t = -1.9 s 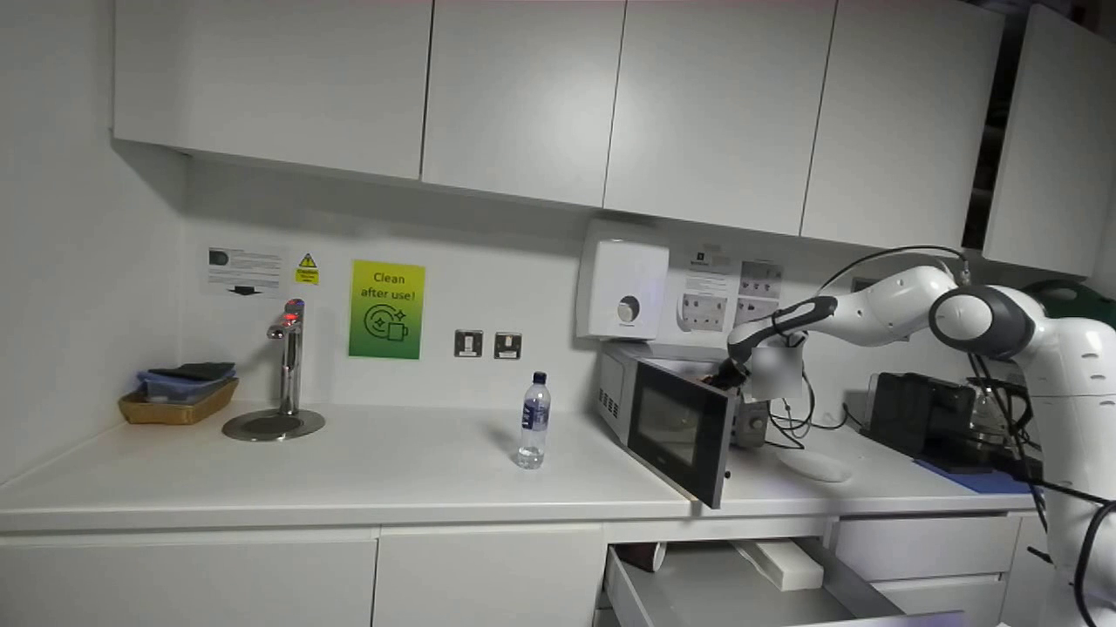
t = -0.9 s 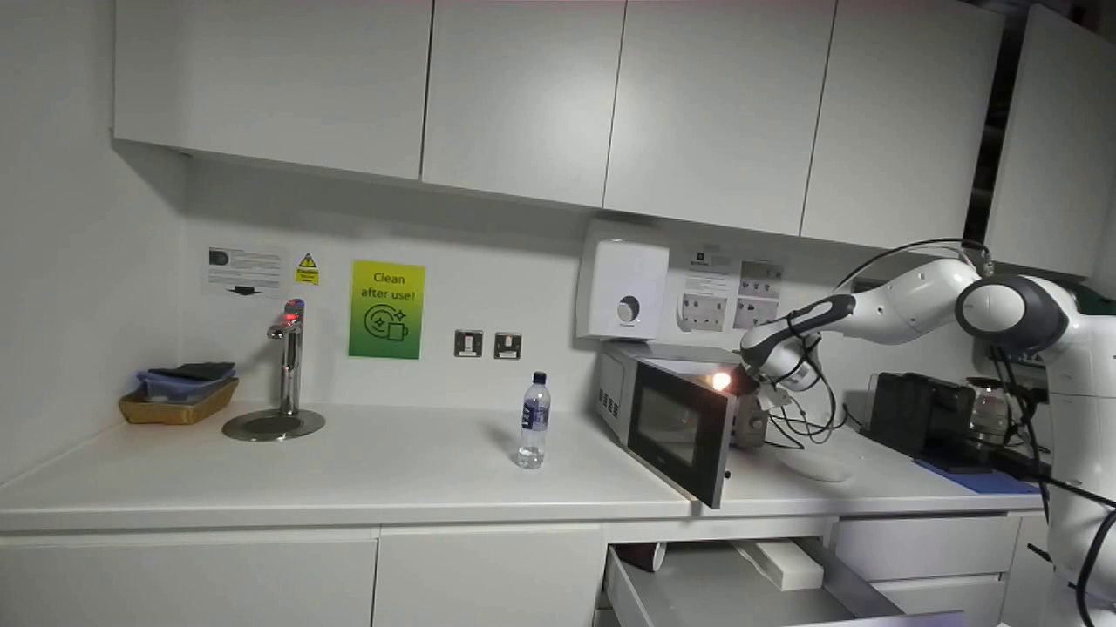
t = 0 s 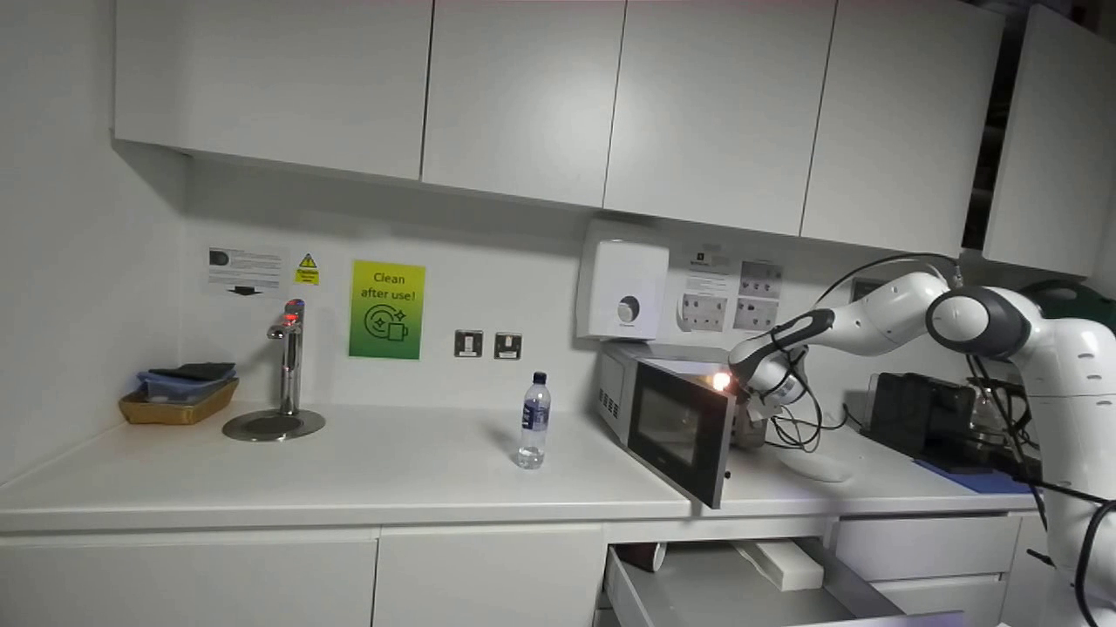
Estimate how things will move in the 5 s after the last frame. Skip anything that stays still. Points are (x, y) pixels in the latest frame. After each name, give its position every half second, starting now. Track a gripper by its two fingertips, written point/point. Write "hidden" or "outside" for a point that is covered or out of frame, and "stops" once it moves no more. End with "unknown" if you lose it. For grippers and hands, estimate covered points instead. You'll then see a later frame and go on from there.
gripper: (702, 420)/(701, 420) (696, 418)/(696, 418) (691, 416)/(691, 416) (690, 411)/(690, 411) (688, 408)/(688, 408) (681, 407)/(681, 407) (676, 405)/(676, 405) (675, 402)/(674, 402) (676, 404)/(676, 404) (678, 407)/(678, 407) (689, 411)/(689, 411)

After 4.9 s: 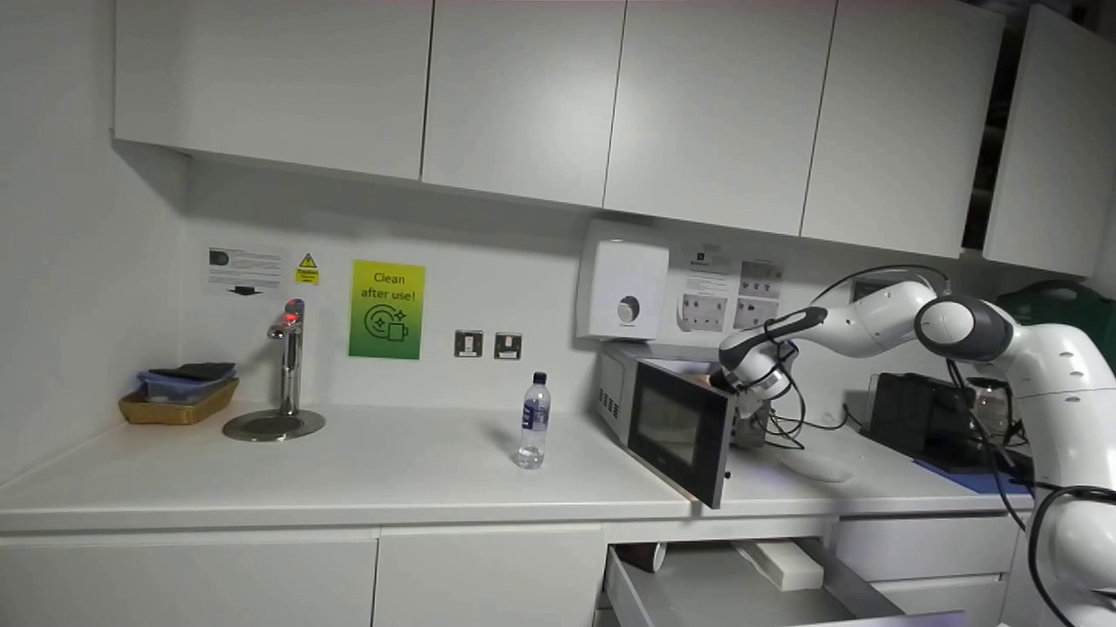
gripper: (684, 410)/(684, 410) (701, 411)/(701, 411) (710, 409)/(710, 409) (709, 398)/(709, 398) (704, 376)/(704, 376) (691, 362)/(691, 362) (682, 363)/(682, 363) (688, 375)/(688, 375) (696, 385)/(696, 386) stops

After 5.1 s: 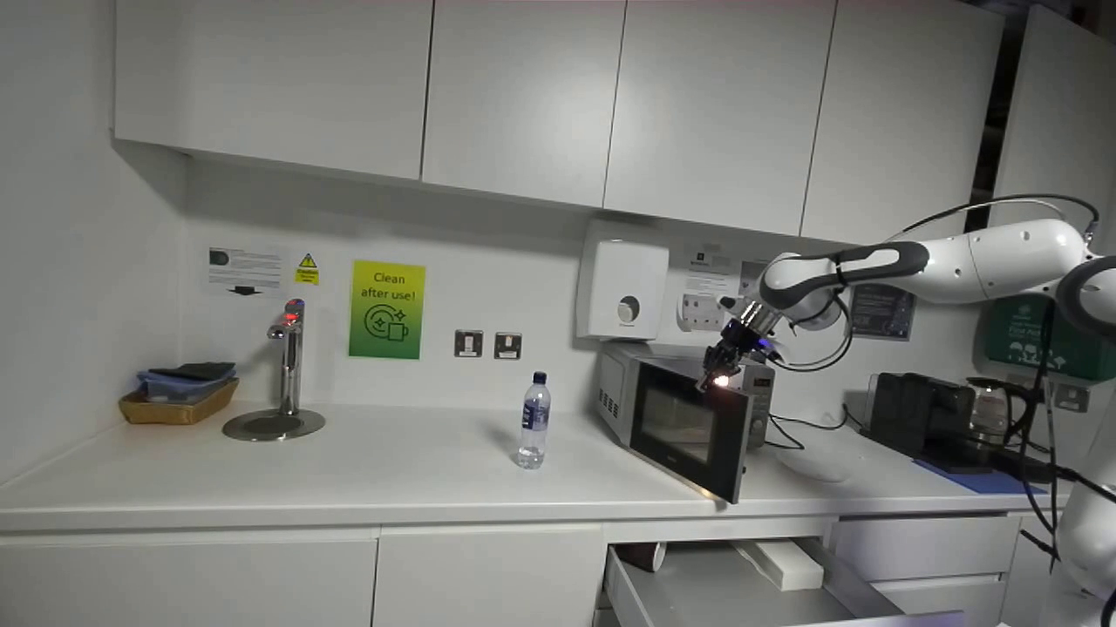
black microwave door: (687, 427) (697, 422) (702, 415) (700, 410) (696, 406) stops
gripper: (699, 390)/(700, 390) (707, 391)/(707, 391) (712, 385)/(712, 385) (717, 382)/(717, 382) stops

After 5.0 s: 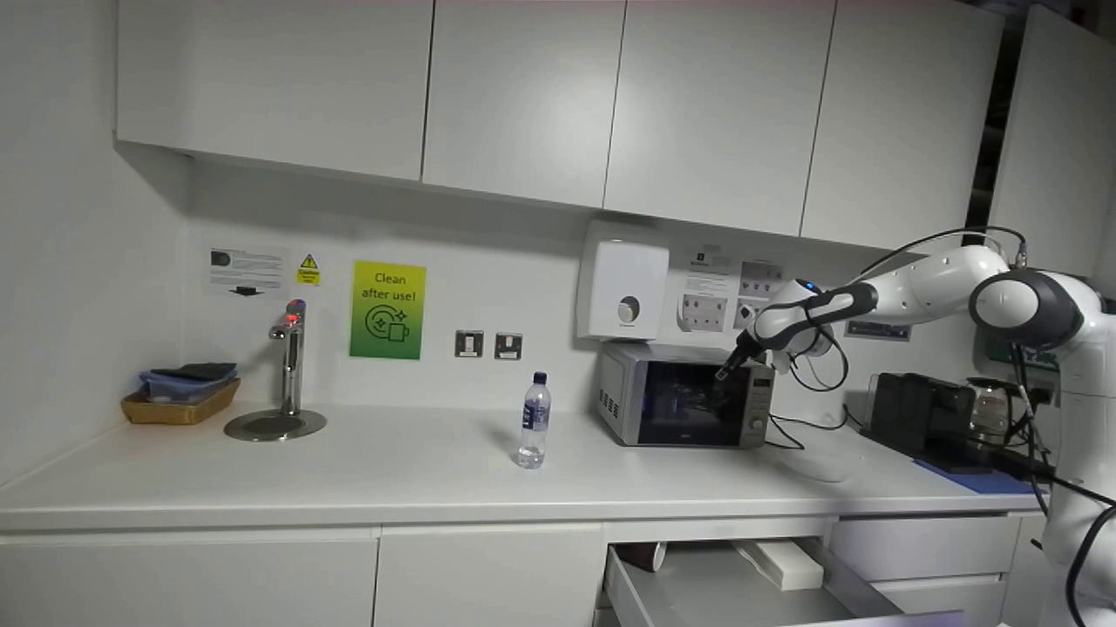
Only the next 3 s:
gripper: (719, 376)/(719, 376) (719, 377)/(719, 377) (724, 380)/(724, 380) (723, 383)/(723, 383) (726, 377)/(726, 377) (732, 369)/(734, 373) (739, 366)/(744, 373)

